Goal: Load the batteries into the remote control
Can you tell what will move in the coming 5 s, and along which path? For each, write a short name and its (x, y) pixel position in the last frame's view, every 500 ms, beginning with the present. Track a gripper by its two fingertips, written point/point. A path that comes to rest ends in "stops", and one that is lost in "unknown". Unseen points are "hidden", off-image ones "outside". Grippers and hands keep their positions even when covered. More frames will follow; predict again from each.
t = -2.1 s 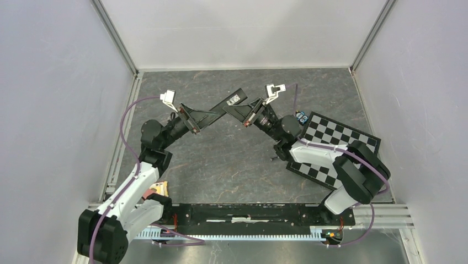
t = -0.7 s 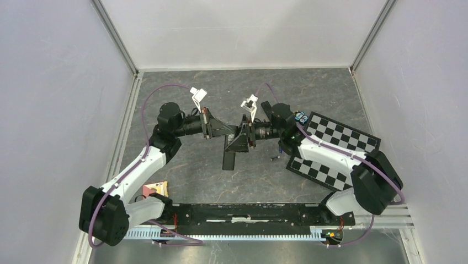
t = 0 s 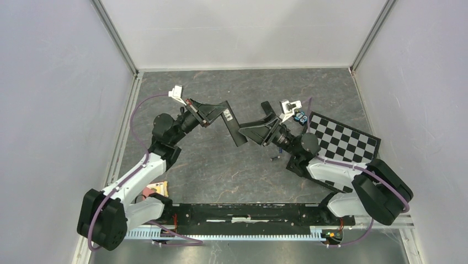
black remote control: (233, 124) (230, 124) (225, 124) (223, 122) (224, 123) (224, 124) (220, 117) stops
black battery cover: (238, 138) (237, 138) (234, 137) (233, 134) (234, 135) (235, 136) (231, 128) (231, 127) (231, 127) (230, 128) (228, 131)
robot's left gripper: (227, 105)/(227, 105) (223, 104)/(223, 103) (230, 119)/(230, 119) (228, 112)/(228, 112) (229, 115)/(229, 115) (227, 115)/(227, 115) (222, 109)/(222, 109) (220, 108)/(220, 108) (220, 109)/(220, 108) (220, 110)/(221, 110) (220, 114)/(221, 114)
robot's right gripper: (239, 130)/(238, 126) (232, 130)/(232, 130) (228, 132)/(228, 132) (230, 126)/(232, 124) (233, 130)/(233, 129) (234, 130)/(234, 129) (233, 126)/(236, 127) (236, 130)/(236, 131) stops

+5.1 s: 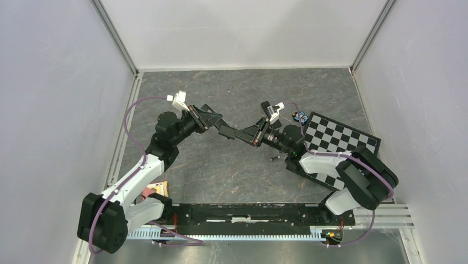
black remote control: (216, 120) (215, 120) (213, 121) (211, 122) (220, 121) (225, 123) (226, 123) (219, 125) (212, 127) (210, 126) (215, 130)
black battery cover: (227, 132) (227, 134) (239, 149) (251, 164) stops
robot's left gripper: (220, 115)/(221, 115) (219, 116)/(220, 115) (211, 118)/(212, 117) (213, 117)/(214, 116) (224, 116)/(225, 116) (230, 117)/(231, 117) (231, 117)/(231, 118) (221, 117)/(222, 118) (216, 120)/(217, 120) stops
robot's right gripper: (234, 132)/(234, 133) (234, 134)/(234, 134) (242, 146)/(242, 146) (257, 163)/(259, 163) (267, 148)/(275, 147) (279, 149)/(285, 148) (277, 149)/(284, 148) (270, 155)/(279, 156) (271, 151)/(278, 154) (275, 155)/(280, 157) (278, 157)/(278, 157)

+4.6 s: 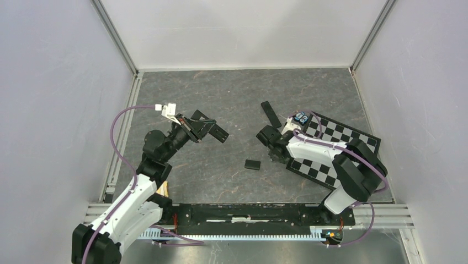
black remote control: (210, 126) (216, 131) (222, 135) (229, 130) (231, 127) (231, 127) (230, 128) (230, 128) (228, 124) (226, 121) (226, 120)
dark battery: (275, 158) hidden hidden (256, 133) (241, 132) (236, 137) (235, 138) (235, 139) (234, 135) stops
robot's left gripper: (213, 119)/(214, 119) (213, 120)/(214, 120) (225, 129)/(226, 129) (234, 124)/(234, 124) (236, 120)/(236, 120) (236, 122)/(237, 121) (236, 122)/(237, 122) (236, 122)/(236, 122) (233, 117)/(234, 117) (232, 113)/(232, 113) (232, 113)/(232, 113)
robot's right gripper: (276, 156)/(281, 158) (279, 157)/(279, 157) (277, 147)/(277, 147) (254, 119)/(254, 119) (238, 129)/(238, 129) (235, 134)/(235, 134) (234, 139)/(236, 136) (233, 139)/(238, 129) (239, 128)/(252, 121) (235, 124)/(243, 128) (229, 123)/(236, 128)

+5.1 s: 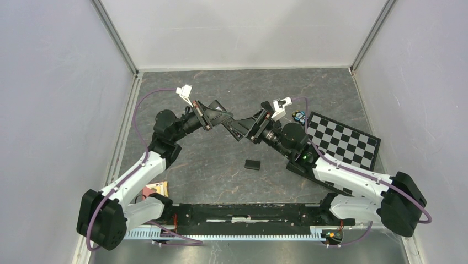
black remote control: (226, 120) (226, 121) (226, 121) (227, 121) (223, 124) (222, 127) (222, 128) (222, 128) (227, 132) (233, 137) (233, 137)
dark battery: (233, 132) (233, 133) (233, 133) hidden (230, 136) (229, 138) (228, 139) (229, 139) (233, 143) (238, 147) (238, 147)
purple and blue battery: hidden hidden hidden hidden (281, 149) hidden hidden hidden hidden (248, 146) (244, 147)
robot's left gripper: (232, 113)/(232, 113) (232, 114)/(233, 114) (232, 114)/(232, 113) (233, 113)/(233, 113) (228, 118)/(228, 117) (225, 121)/(225, 121) (225, 122)/(226, 122) (225, 122)/(226, 122) (230, 128)/(230, 127) (237, 133)/(237, 132) (238, 133)/(238, 132)
robot's right gripper: (229, 122)/(235, 127) (229, 124)/(232, 126) (229, 125)/(231, 126) (227, 128)/(233, 127) (245, 122)/(259, 118) (274, 146)/(285, 144) (281, 149)/(284, 149) (280, 147)/(280, 147) (268, 146)/(268, 146) (247, 144)/(247, 144) (244, 145)/(244, 145)

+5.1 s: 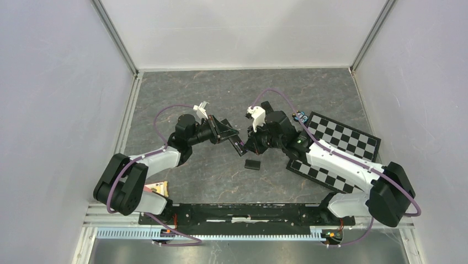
black remote control: (233, 137) (233, 137) (233, 137) (234, 138) (236, 138) (236, 138) (235, 133) (234, 128) stops
dark battery: (238, 147) (238, 147) (238, 147) (239, 147) (240, 148) (240, 148) (240, 142) (240, 136) stops
purple and blue battery: (244, 148) (244, 149) (245, 150) (245, 150) (245, 149) (243, 147) (243, 140) (242, 134) stops
robot's left gripper: (238, 133)/(238, 132) (238, 133)/(238, 132) (238, 133)/(238, 132) (238, 134)/(239, 133) (240, 134)/(240, 133) (240, 133)/(240, 132) (240, 129)/(240, 128) (239, 122)/(238, 121) stops
robot's right gripper: (244, 146)/(244, 146) (243, 147)/(244, 146) (243, 147)/(243, 147) (242, 146)/(242, 146) (241, 145)/(243, 144) (238, 147)/(247, 141) (241, 145)/(255, 140) (247, 133)/(254, 133) (244, 134)/(248, 136) (245, 132)/(247, 133) (243, 132)/(244, 133)

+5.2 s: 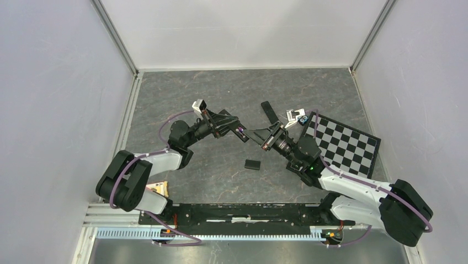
black remote control: (233, 126) (228, 127) (222, 129) (216, 129) (215, 129) (215, 130) (215, 134) (218, 135) (224, 134) stops
black battery cover: (252, 165) (252, 165) (252, 165) (252, 165) (252, 165) (252, 164) (250, 156) (245, 148) (238, 143) (234, 142) (233, 143)
dark battery: (239, 135) (234, 137) (229, 140) (224, 139) (222, 140) (222, 140) (222, 143) (226, 144) (230, 143) hidden hidden
purple and blue battery: (241, 133) (236, 135) (231, 138) (226, 138) (224, 138) (224, 139) (224, 142) (228, 142) (231, 141) hidden hidden
robot's left gripper: (239, 120)/(239, 118) (240, 118)/(240, 118) (228, 123)/(229, 122) (217, 124)/(218, 124) (216, 125)/(217, 124) (216, 125)/(217, 124) (217, 128)/(217, 127) (220, 128)/(220, 127) (227, 127)/(228, 127) stops
robot's right gripper: (243, 132)/(244, 132) (242, 133)/(249, 135) (245, 137)/(259, 128) (257, 172)/(263, 157) (257, 171)/(259, 161) (257, 168)/(259, 161) (257, 164)/(259, 157) (248, 154)/(252, 147) (239, 150)/(243, 144) stops

